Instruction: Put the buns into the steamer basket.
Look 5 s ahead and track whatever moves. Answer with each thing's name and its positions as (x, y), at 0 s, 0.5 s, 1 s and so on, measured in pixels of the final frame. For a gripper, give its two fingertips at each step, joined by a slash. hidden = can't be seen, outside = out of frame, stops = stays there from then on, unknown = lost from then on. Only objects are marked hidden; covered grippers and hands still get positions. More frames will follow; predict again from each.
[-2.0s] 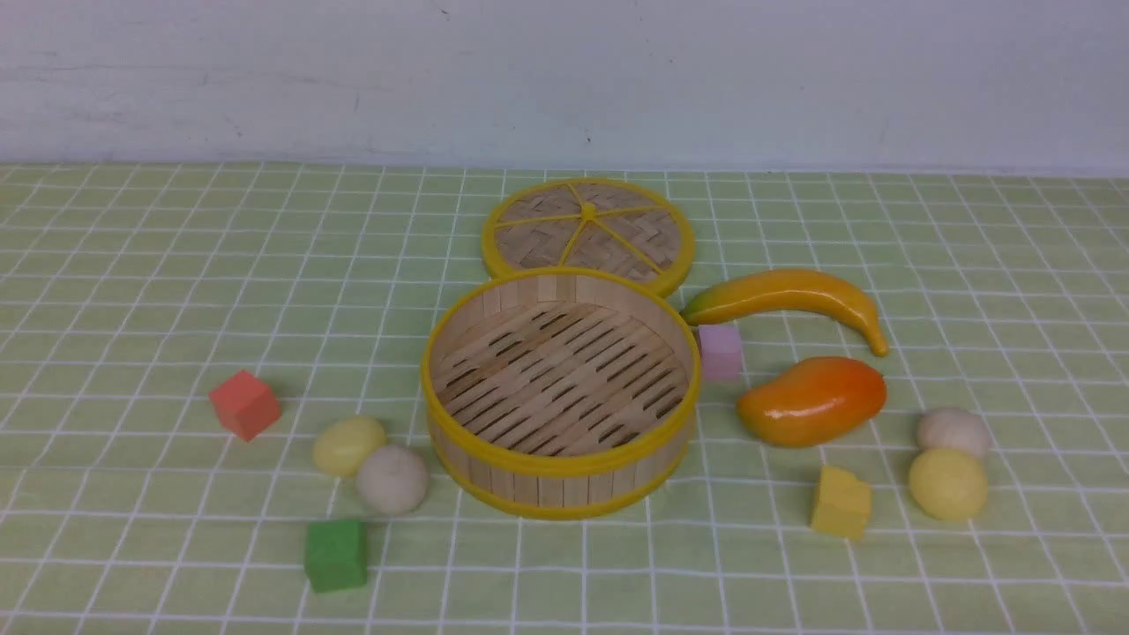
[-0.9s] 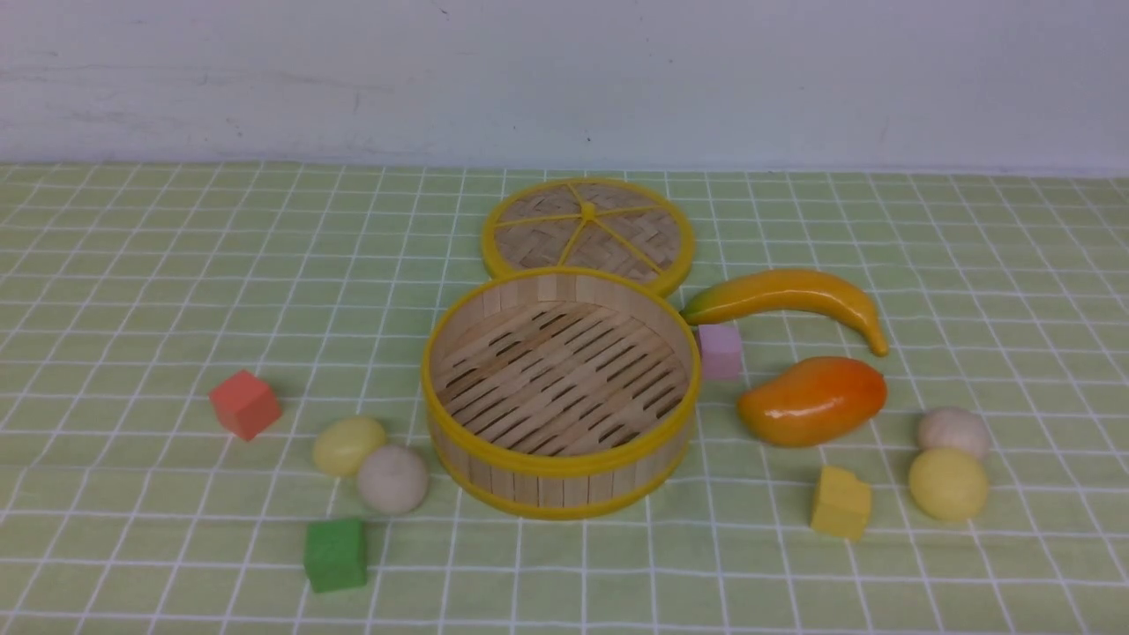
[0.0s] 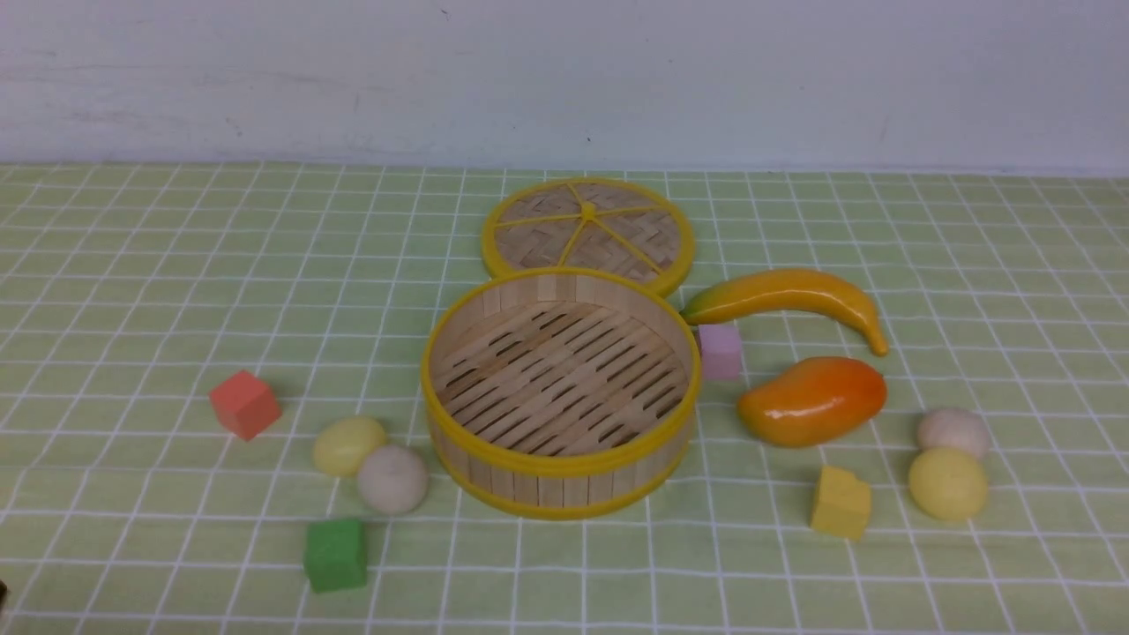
yellow bun: (349, 446) (349, 446) (349, 446) (349, 446) (349, 446) (349, 446) (349, 448) (349, 456) (348, 432) (404, 356) (490, 311)
robot's left gripper: outside outside outside (126, 138)/(156, 112) (255, 303)/(283, 282) (318, 406)/(347, 392) (334, 413)/(362, 398) (346, 435)/(359, 428) (350, 417)/(350, 417) (380, 316)/(380, 316) (495, 275)/(496, 275)

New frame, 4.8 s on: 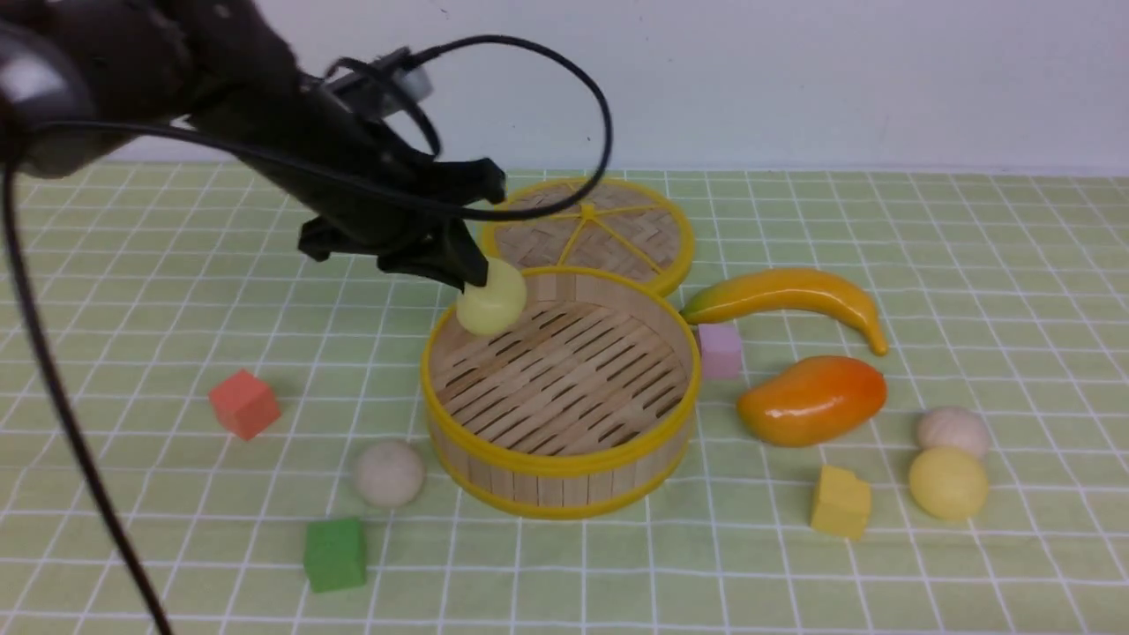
yellow bun: (490, 298) (489, 330) (477, 359) (469, 363) (469, 363) (469, 363) (469, 363) (469, 363) (469, 363) hidden (469, 363)
white bun: (388, 473) (388, 473) (388, 473) (388, 473) (388, 473) (389, 474) (390, 477) (397, 436) (443, 396) (523, 406) (530, 410)
robot's left gripper: (486, 257)/(486, 257) (494, 288)/(497, 287) (467, 312)/(504, 296) (312, 330)/(373, 317) (326, 452)/(367, 442) (371, 446)/(403, 435) (383, 463)/(412, 452) (398, 448)/(398, 448) (461, 339)/(461, 339) (530, 390)/(534, 388) (504, 398)/(552, 377)

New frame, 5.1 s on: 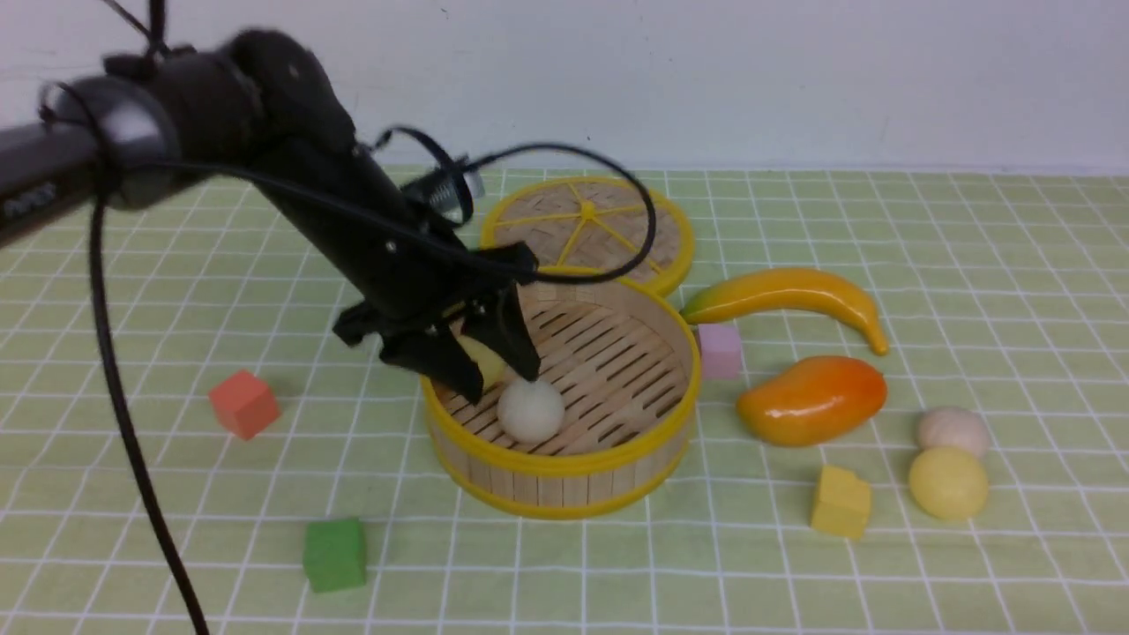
white bun: (953, 436) (953, 436) (953, 436) (953, 436) (953, 436) (953, 436) (953, 436) (953, 436) (953, 436) (954, 437) (899, 355)
robot's left gripper: (498, 378)/(550, 359) (315, 117)/(362, 109) (58, 406)/(58, 406) (22, 381)/(22, 381) (31, 335)/(31, 335) (8, 381)/(8, 381) outside outside outside outside outside
robot's right gripper: outside outside outside outside outside outside (1108, 291)/outside (967, 380)/(1002, 383) (956, 402)/(991, 407) (950, 420)/(969, 423) (992, 341)/(995, 341)

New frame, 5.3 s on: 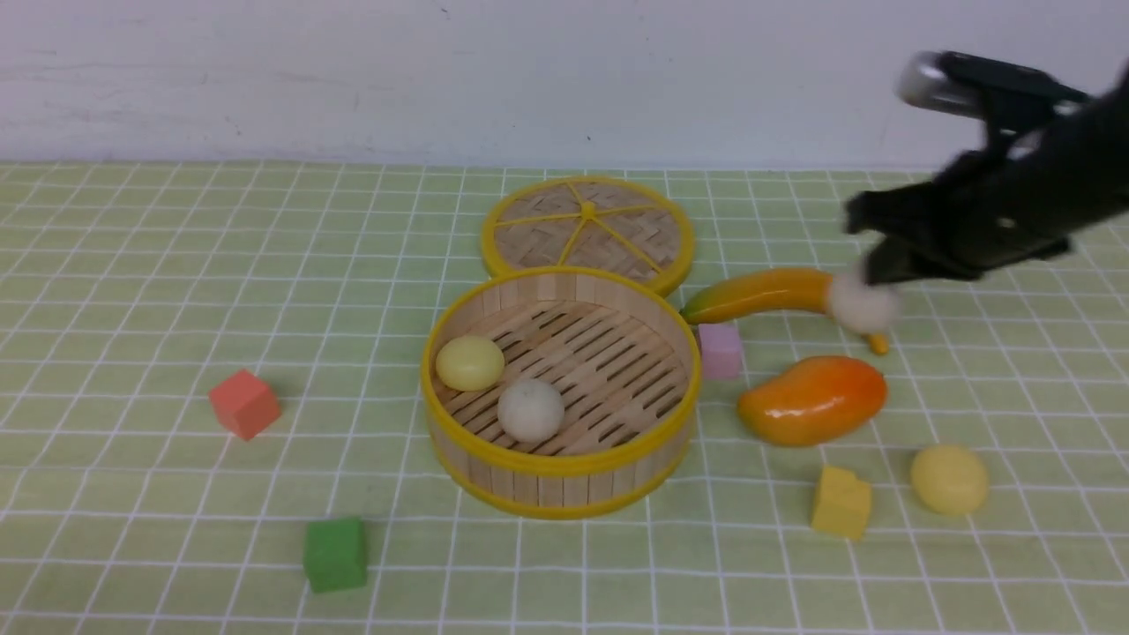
white bun: (863, 300) (667, 308) (629, 326) (624, 337) (620, 348) stops
robot's left gripper: outside outside outside outside/(51, 633) (21, 633)/(30, 628) outside outside outside outside outside outside
robot's right gripper: (874, 268)/(877, 268) (650, 262)/(653, 261) (621, 323)/(629, 322) (609, 326)/(646, 321) (623, 270)/(667, 262) (615, 268)/(659, 262) (752, 288)/(803, 278) (884, 394)/(939, 395) (903, 393)/(958, 397) (920, 423)/(976, 426) (921, 417)/(978, 423)

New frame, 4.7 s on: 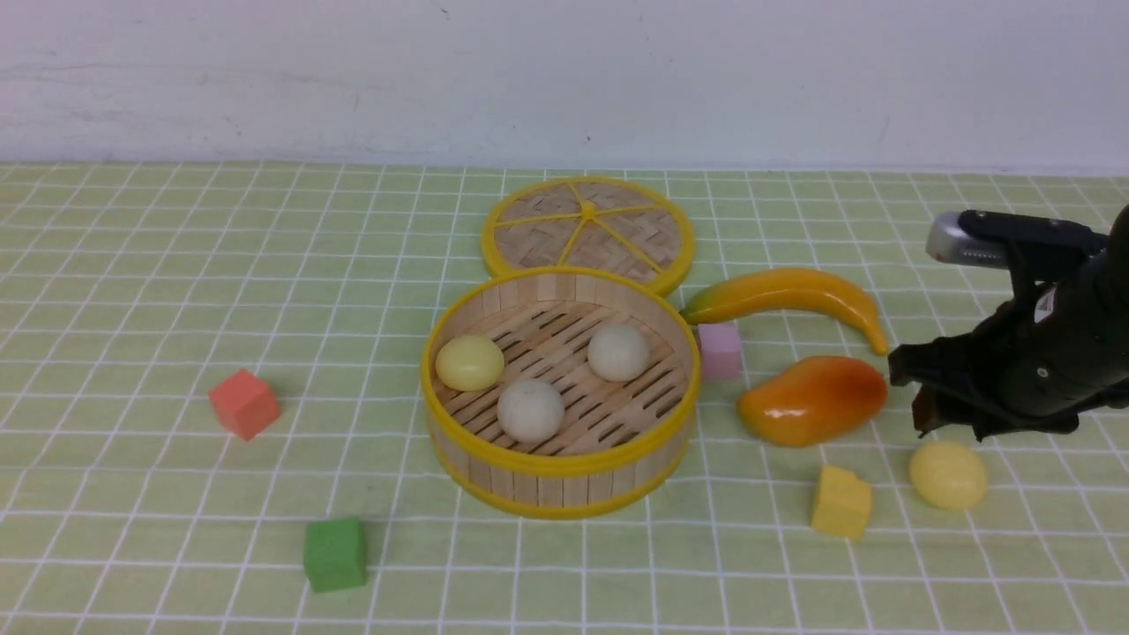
yellow bun: (947, 474) (947, 474) (947, 474) (947, 476) (943, 463) (821, 373) (637, 319) (623, 397) (629, 408) stops
robot's right gripper: (918, 417)/(974, 421) (970, 431)/(1030, 446) (974, 452)/(1032, 465) (941, 452)/(992, 467) (963, 467)/(966, 468) (835, 336)/(838, 337) (601, 280)/(604, 280) (627, 387)/(633, 387) (627, 375)/(678, 374) (905, 184)/(912, 183) outside

